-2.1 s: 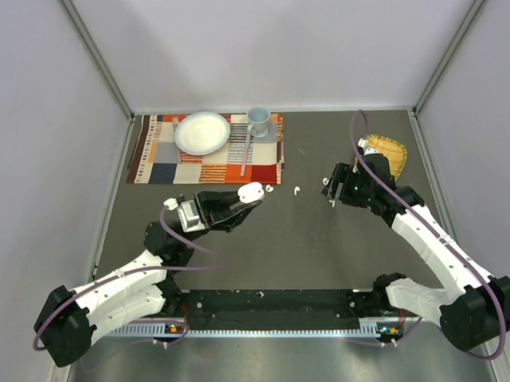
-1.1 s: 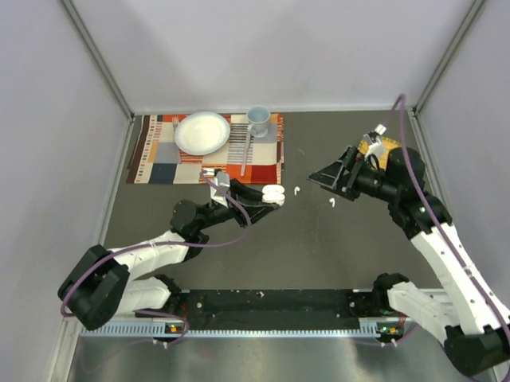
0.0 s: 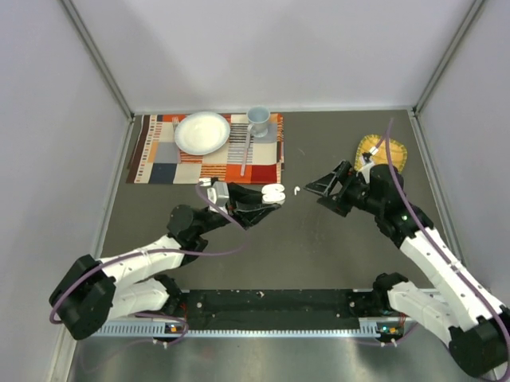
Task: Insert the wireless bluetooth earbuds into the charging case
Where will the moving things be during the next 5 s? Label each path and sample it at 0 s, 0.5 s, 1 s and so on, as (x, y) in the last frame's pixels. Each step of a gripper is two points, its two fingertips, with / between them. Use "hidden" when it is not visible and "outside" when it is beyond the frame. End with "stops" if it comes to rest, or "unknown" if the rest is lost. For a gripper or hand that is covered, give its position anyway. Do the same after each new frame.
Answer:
white charging case: (273, 194) (269, 198) (264, 201) (261, 203) (261, 203) (261, 203) (262, 203) stops
robot's left gripper: (277, 196)/(280, 203) (267, 202)/(269, 209) (265, 204)/(268, 211) (266, 205)/(268, 213) (266, 205)/(268, 212) (265, 205)/(268, 212) (265, 205)/(268, 212) (266, 205)/(268, 212) (266, 205)/(269, 212) (268, 205)/(270, 212) (268, 202)/(271, 209)
robot's right gripper: (306, 187)/(318, 199) (327, 191)/(343, 194) (331, 196)/(340, 196) (329, 199)/(338, 198) (329, 199)/(336, 199) (330, 199)/(336, 198) (330, 200)/(335, 199) (331, 200)/(335, 199) (330, 200)/(333, 200) (324, 190)/(327, 190) (319, 181)/(322, 180)

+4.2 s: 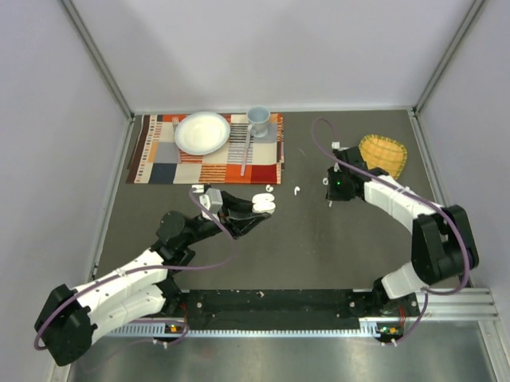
white earbud: (331, 202) hidden hidden (289, 179) (267, 192) (265, 197) (263, 199) stops
robot's right gripper: (328, 198)/(331, 198) (326, 185)/(329, 185) (315, 175)/(319, 175) (287, 177)/(291, 176) (269, 190)/(272, 188) (266, 194)/(269, 191) (265, 196)/(268, 193) (263, 196)/(266, 194) (265, 194)/(268, 192) (264, 197)/(267, 194) (265, 199)/(267, 196)

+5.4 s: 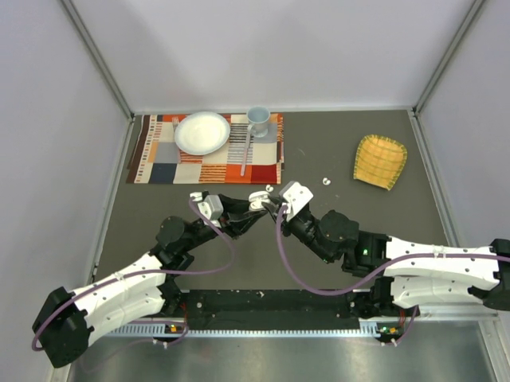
white charging case: (259, 201) (258, 199) (257, 197) (249, 198) (240, 202) (233, 205) stops
white earbud: (262, 203) (263, 201) (261, 201) (255, 201) (246, 204) (240, 206) stops
robot's left gripper: (262, 201)/(265, 208) (261, 200)/(265, 207) (259, 199)/(263, 206) (256, 199)/(260, 206) (244, 201)/(248, 209) (238, 205)/(242, 212) stops
robot's right gripper: (264, 201)/(267, 198) (255, 209)/(274, 192) (286, 183)/(317, 175) (312, 177)/(340, 185) (299, 176)/(324, 188) (291, 185)/(310, 198) (294, 176)/(308, 186) (298, 179)/(308, 185) (295, 176)/(313, 183) (292, 168)/(314, 177) (293, 178)/(308, 185)

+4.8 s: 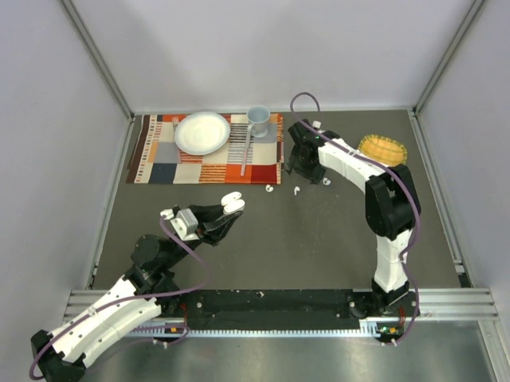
robot's right gripper: (292, 174)/(310, 182) (293, 183)/(306, 188) (293, 187)/(304, 191) (293, 186)/(302, 189) (296, 187)/(301, 189) (294, 187)/(301, 189) (294, 187)/(301, 189) (294, 188)/(301, 189) (295, 188)/(300, 190) (297, 189)/(298, 189) (301, 195)/(302, 195)

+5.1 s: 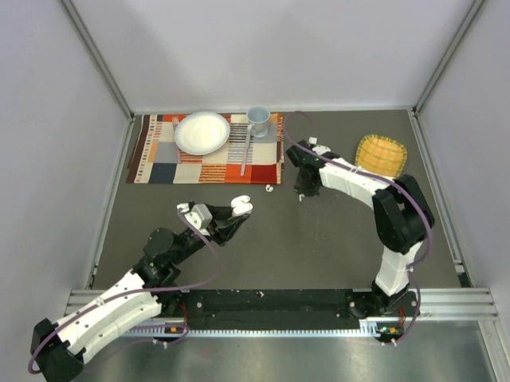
white charging case: (241, 205) (247, 206) (251, 207) (252, 206) (252, 204) (251, 203) (249, 202) (249, 202) stops
white earbud: (247, 208) (252, 208) (256, 209) (257, 208) (257, 207) hidden hidden hidden hidden hidden hidden
white earbud: (301, 197) (303, 189) (298, 175) (279, 181) (255, 197) (250, 201) (245, 204) (245, 204) (244, 204) stops
robot's left gripper: (244, 207)/(248, 213) (249, 208)/(253, 214) (253, 209)/(257, 215) (254, 207)/(258, 213) (254, 206)/(258, 212) (253, 204)/(257, 211) (252, 203)/(256, 210) (251, 203)/(256, 209) stops
robot's right gripper: (303, 194)/(304, 194) (306, 182)/(307, 182) (302, 170)/(303, 170) (285, 172)/(286, 172) (254, 194)/(254, 193) (253, 194)/(254, 194) (248, 198)/(249, 198) (248, 196)/(249, 196) (247, 197)/(248, 197) (246, 200)/(247, 199) (243, 201)/(247, 198)

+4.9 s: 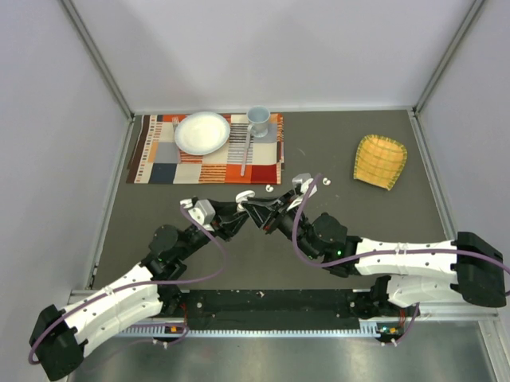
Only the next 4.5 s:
white charging case: (245, 201) (244, 199) (244, 199) (245, 199) (246, 200) (248, 204) (254, 208) (261, 213) (268, 215) (276, 212)
robot's left gripper: (248, 201)/(253, 207) (247, 200)/(252, 206) (246, 200)/(251, 206) (248, 200)/(252, 206) (248, 201)/(253, 207) (250, 205)/(254, 211) (257, 210)/(261, 217) (262, 212)/(265, 219) (270, 214)/(272, 220) (281, 207)/(285, 210)
robot's right gripper: (244, 201)/(247, 198) (243, 203)/(249, 198) (247, 199)/(260, 190) (265, 192)/(288, 186) (286, 173)/(311, 180) (278, 171)/(304, 178) (264, 170)/(289, 169) (253, 183)/(277, 182) (267, 202)/(292, 203) (307, 193)/(330, 205)

